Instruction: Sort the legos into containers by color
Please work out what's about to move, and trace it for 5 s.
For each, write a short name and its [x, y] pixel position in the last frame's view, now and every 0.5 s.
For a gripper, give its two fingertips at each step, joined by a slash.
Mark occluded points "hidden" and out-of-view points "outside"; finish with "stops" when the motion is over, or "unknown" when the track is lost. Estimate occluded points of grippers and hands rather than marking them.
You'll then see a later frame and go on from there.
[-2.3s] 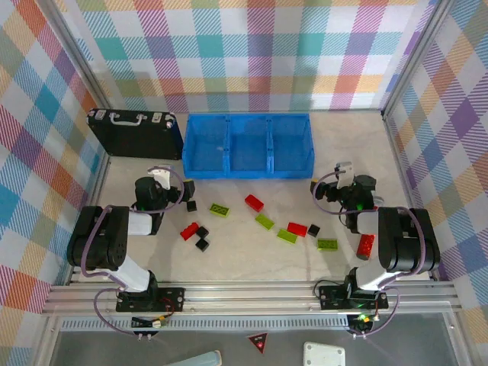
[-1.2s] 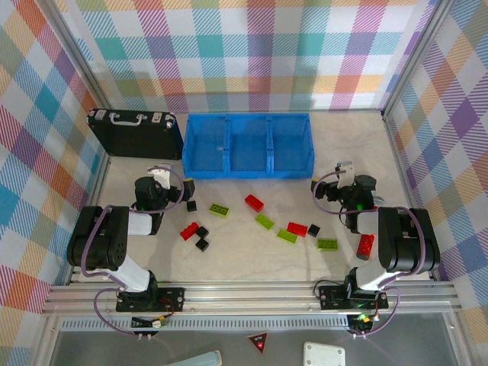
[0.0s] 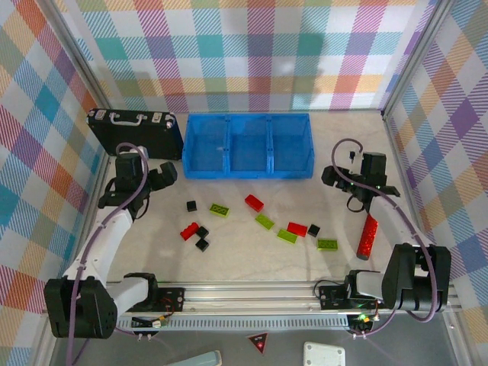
red lego brick: [297, 229] [297, 229] [297, 229] [297, 229] [297, 229] [297, 229] [296, 230] [295, 228] [291, 214] [289, 192] [290, 165]
robot's left gripper: [143, 178]/[169, 169] [146, 187]/[174, 183] [149, 189]/[176, 187] stops
robot's right gripper: [327, 174]/[347, 180] [314, 197]/[330, 203] [307, 222]/[323, 228] [294, 228]/[314, 233] [287, 227]/[308, 234] [285, 229]/[306, 235] [285, 229]/[304, 234] [286, 229]/[303, 233] [282, 219]/[299, 222] [278, 192]/[295, 193] [283, 162]/[299, 162]

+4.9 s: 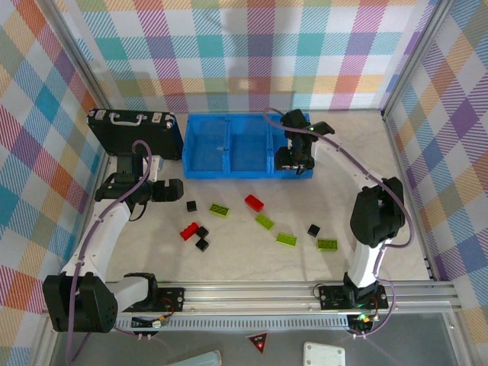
robot's right gripper: [282, 167]/[298, 166] [284, 155]/[299, 154] [284, 164]/[298, 163] [283, 165]/[297, 165] [283, 163]/[298, 162] [283, 160]/[299, 160] [282, 160]/[300, 160] [283, 157]/[301, 156] [284, 174]/[303, 172] [285, 209]/[304, 209] [281, 229]/[300, 234]

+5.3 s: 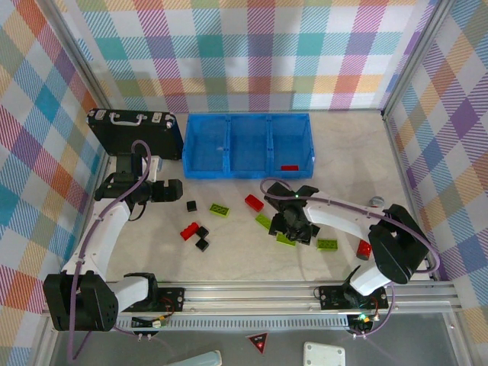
green lego brick: [287, 239] [287, 240] [287, 240] [285, 234] [274, 213] [262, 191] [253, 172] [247, 162] [246, 166] stops
robot's right gripper: [278, 234]/[299, 240] [276, 237]/[297, 243] [278, 239]/[297, 244] [280, 238]/[298, 243] [267, 215]/[285, 217] [254, 187]/[272, 187] [244, 163]/[261, 163] [243, 166]/[258, 165] stops

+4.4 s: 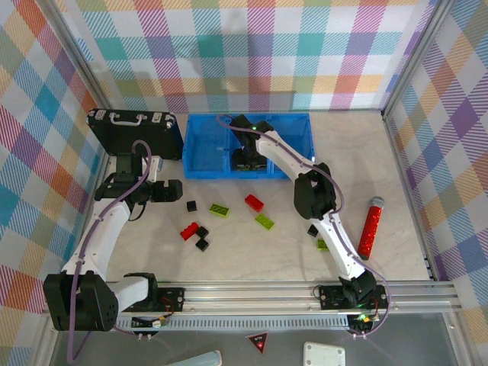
small black lego brick: [191, 206] [191, 206] [191, 206] [191, 206] [191, 206] [191, 206] [190, 207] [193, 191] [200, 171] [206, 161] [209, 161]
robot's left gripper: [151, 189]/[177, 189] [152, 190]/[177, 189] [155, 192]/[178, 189] [179, 191]/[202, 192] [175, 198]/[198, 197] [181, 206]/[195, 205] [185, 205]/[193, 204] [188, 191]/[196, 190] [195, 167]/[202, 166] [201, 156]/[208, 156] [205, 159]/[212, 159]
robot's right gripper: [240, 168]/[257, 167] [239, 163]/[257, 161] [254, 182]/[272, 180] [272, 200]/[290, 199] [282, 205]/[300, 204] [286, 208]/[305, 207] [287, 209]/[306, 208] [289, 209]/[308, 209] [294, 213]/[313, 213] [301, 219]/[321, 220] [305, 221]/[324, 222]

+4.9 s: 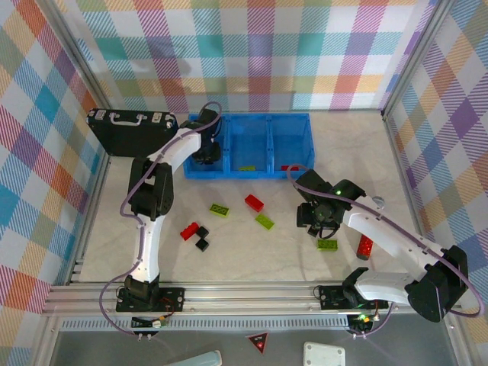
green lego brick: [327, 245] [327, 245] [327, 245] [327, 245] [327, 245] [326, 244] [322, 244] [321, 244] [321, 245] [323, 235] [311, 216]
robot's left gripper: [204, 158]/[211, 158] [204, 160]/[213, 160] [204, 160]/[214, 160] [199, 147]/[209, 147] [183, 157]/[194, 158] [173, 169]/[185, 171] stops
robot's right gripper: [304, 220]/[324, 222] [306, 222]/[326, 223] [307, 223]/[327, 225] [311, 231]/[330, 234] [320, 235]/[339, 242] [316, 236]/[339, 247] [309, 237]/[331, 247] [309, 241]/[328, 249] [310, 242]/[328, 250] [313, 231]/[332, 239] [304, 216]/[324, 221]

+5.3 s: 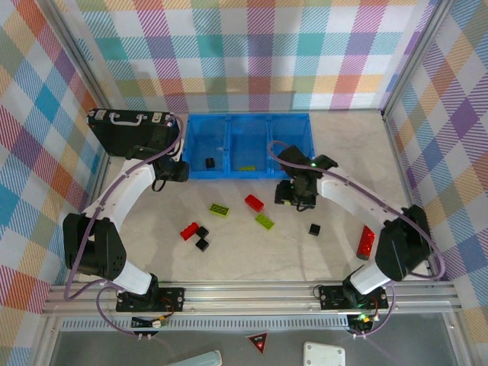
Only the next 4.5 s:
green lego brick: [247, 169] [247, 168] [247, 168] [246, 168] [250, 168] [253, 168] [256, 171] hidden [257, 172] hidden
small black lego brick: [210, 162] [210, 162] [210, 162] [210, 162] [214, 163] [216, 164] [218, 169] stops
green lego brick: [293, 201] [278, 188] [262, 174] [247, 160] [250, 159] [253, 159] [256, 161] [257, 161] [257, 161] hidden
robot's left gripper: [171, 172]/[182, 173] [171, 171]/[182, 172] [171, 171]/[182, 172] [171, 171]/[182, 172] [171, 171]/[182, 172] [171, 171]/[182, 172] [170, 170]/[182, 172] [173, 178]/[186, 179] [173, 207]/[187, 206] [169, 207]/[184, 208]
robot's right gripper: [282, 201]/[301, 203] [253, 176]/[271, 177] [239, 164]/[256, 163] [241, 160]/[257, 160] [244, 159]/[261, 159] [245, 159]/[264, 159] [247, 158]/[267, 156] [247, 175]/[266, 172] [251, 197]/[267, 193] [250, 205]/[264, 200]

